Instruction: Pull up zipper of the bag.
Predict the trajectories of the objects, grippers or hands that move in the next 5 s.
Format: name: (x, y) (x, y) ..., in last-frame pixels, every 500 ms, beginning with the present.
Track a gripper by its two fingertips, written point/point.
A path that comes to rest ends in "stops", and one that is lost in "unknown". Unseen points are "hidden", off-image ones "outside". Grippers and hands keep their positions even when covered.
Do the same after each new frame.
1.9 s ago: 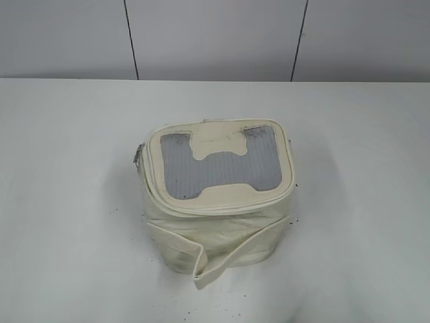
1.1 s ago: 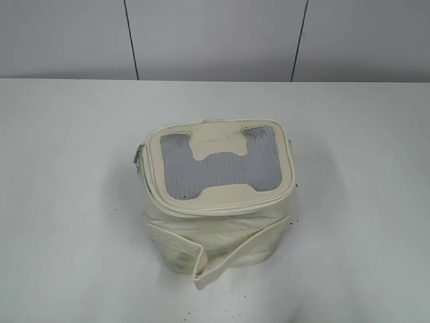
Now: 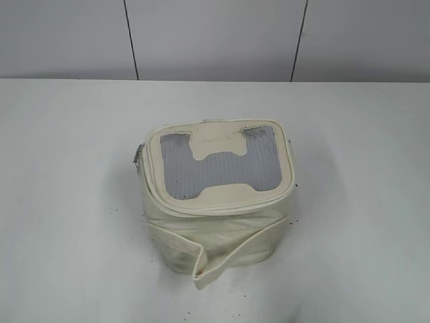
metal ring zipper pull: (138, 157) (138, 157) (138, 157) (138, 157) (138, 157) (137, 157) (135, 157) (134, 156) (132, 154) (131, 154) (129, 165)
robot's left gripper: outside outside (69, 164)/(83, 162) (104, 174)/(115, 182) (105, 155)/(118, 169) (99, 154)/(114, 173) (95, 156)/(110, 179) (116, 146)/(131, 173) (130, 158)/(143, 186) (135, 165)/(142, 180) (128, 181)/(134, 196)
robot's right gripper: outside outside (314, 95)/(333, 79) (215, 96)/(224, 83) (178, 120)/(187, 107) (180, 140)/(188, 129) (184, 138)/(185, 137) (184, 138)/(185, 137) (184, 138)/(185, 137) (184, 136)/(185, 135) (185, 130)/(186, 129)

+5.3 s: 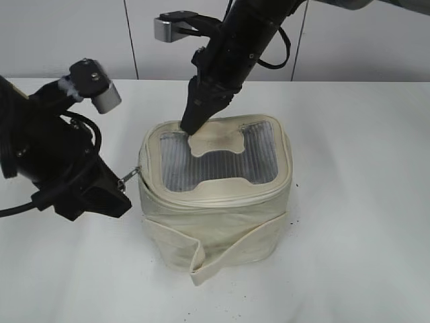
metal ring zipper pull: (126, 180) (162, 215) (204, 236) hidden hidden hidden (233, 228) (237, 227) stops
robot's left gripper: (121, 204)/(126, 219) (162, 236)/(171, 252) (234, 262)/(249, 280) (267, 253)/(285, 270) (262, 247)/(277, 267) (230, 175)/(250, 201) (207, 90)/(228, 102) (248, 103)/(268, 116) (248, 129)/(264, 142) (255, 138)/(257, 139) (252, 137)/(254, 139)
robot's right gripper: (185, 130)/(186, 129) (187, 130)/(188, 129) (187, 129)/(188, 129) (186, 129)/(187, 129) (184, 129)/(189, 126) (218, 99)/(237, 88) (297, 81)/(321, 76) (313, 155)/(336, 152) (295, 174)/(314, 167) (289, 172)/(305, 162) (273, 164)/(281, 158)

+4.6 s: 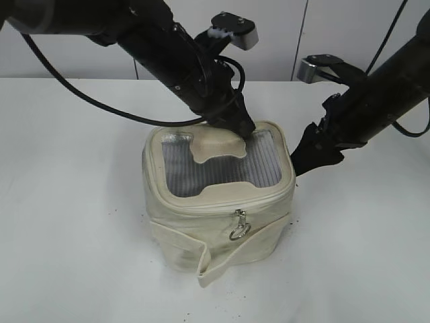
metal ring zipper pull: (240, 227) (237, 230) (238, 231) (240, 231) (239, 230) (239, 231) (239, 233) (240, 234) (234, 235) (216, 236) (217, 237)
metal ring zipper pull: hidden hidden hidden hidden hidden hidden (296, 170) (299, 189) (302, 211) hidden hidden
robot's right gripper: (286, 175)/(301, 164) (274, 160)/(276, 158) (299, 173)/(299, 173) (299, 178)/(307, 173) (279, 179)/(290, 168) (268, 168)/(269, 167) (295, 177)/(295, 177) (309, 189)/(309, 189) (308, 253)/(308, 253) (199, 270)/(199, 270) (244, 210)/(270, 193)

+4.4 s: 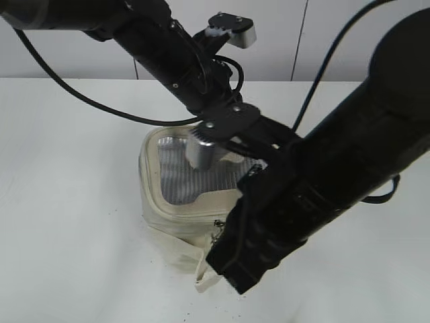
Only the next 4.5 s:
robot's left gripper: (252, 139)/(254, 140) (251, 136)/(254, 138) (184, 85)/(198, 95) (29, 18)/(52, 29) outside outside stops
robot's right gripper: (206, 270)/(207, 270) (234, 220)/(254, 206) (377, 169)/(422, 153) outside outside stops

